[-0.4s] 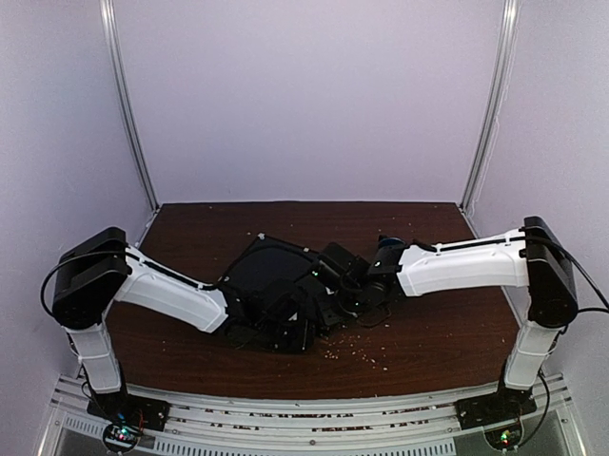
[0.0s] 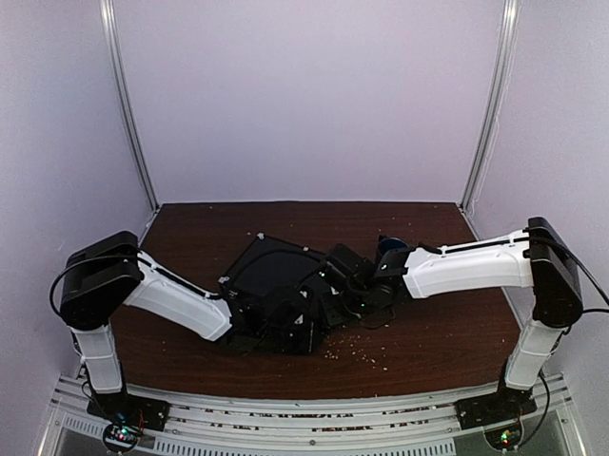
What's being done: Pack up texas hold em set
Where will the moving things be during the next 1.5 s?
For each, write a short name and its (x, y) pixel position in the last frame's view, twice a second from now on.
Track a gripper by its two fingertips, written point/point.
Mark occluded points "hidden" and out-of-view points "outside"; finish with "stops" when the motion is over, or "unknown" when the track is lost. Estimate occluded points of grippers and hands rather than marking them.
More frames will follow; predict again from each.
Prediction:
left gripper: (319, 340)/(321, 325) (280, 325)/(280, 309) (232, 275)/(235, 260) (165, 264)/(165, 253)
right gripper: (322, 310)/(329, 329) (324, 307)/(332, 327) (330, 262)/(336, 280) (414, 241)/(414, 254)

